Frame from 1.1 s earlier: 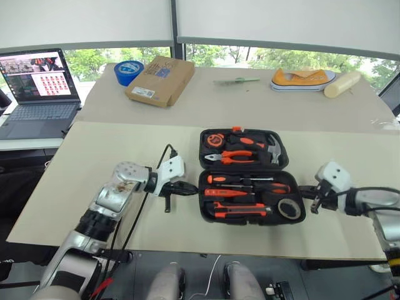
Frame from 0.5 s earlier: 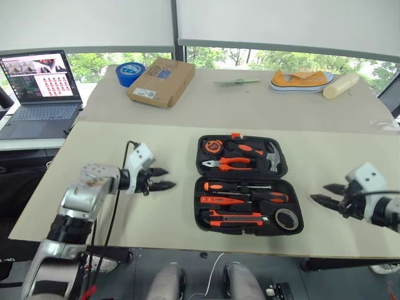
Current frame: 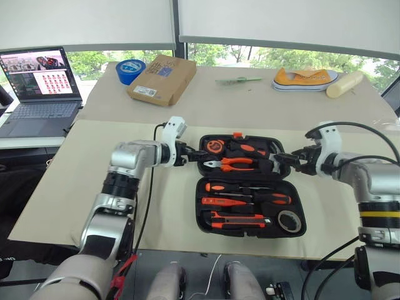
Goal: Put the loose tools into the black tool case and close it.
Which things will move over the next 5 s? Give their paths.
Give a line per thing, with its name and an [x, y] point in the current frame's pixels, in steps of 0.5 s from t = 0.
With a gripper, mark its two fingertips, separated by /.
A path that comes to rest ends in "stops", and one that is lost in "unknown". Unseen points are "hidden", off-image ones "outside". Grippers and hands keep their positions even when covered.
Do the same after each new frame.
black tool case: [246, 186] [246, 186] [246, 167] [245, 148] [246, 168] [245, 183] [246, 184] [248, 179] [250, 175] stops
left gripper: [219, 156]/[209, 159] [209, 151]/[205, 159] [206, 135]/[203, 141] [201, 121]/[200, 124] [176, 147]/[180, 154] [162, 165]/[169, 175] [201, 158]/[201, 161] [223, 171]/[222, 173] [248, 181]/[247, 183] stops
right gripper: [277, 154]/[274, 157] [280, 152]/[275, 156] [283, 137]/[280, 141] [287, 122]/[287, 126] [307, 162]/[303, 168] [312, 210]/[305, 219] [271, 220]/[270, 222] [277, 204]/[277, 206] [283, 197]/[283, 199] [270, 199]/[270, 201] [266, 198]/[266, 200]

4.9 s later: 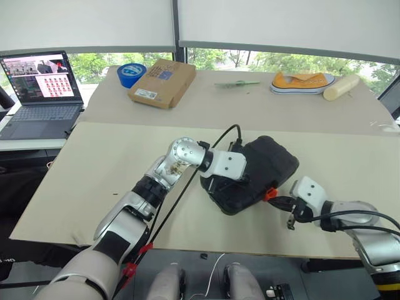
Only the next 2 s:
black tool case: [250, 175] [245, 173] [242, 171] [243, 171] [237, 169]
left gripper: [251, 179]/[249, 182] [250, 178]/[249, 180] [250, 178]/[248, 180] [232, 177]/[232, 184] [156, 171]/[159, 196]
right gripper: [267, 199]/[267, 201] [264, 193]/[264, 196] [268, 185]/[268, 187] [275, 170]/[274, 177] [319, 171]/[311, 196]

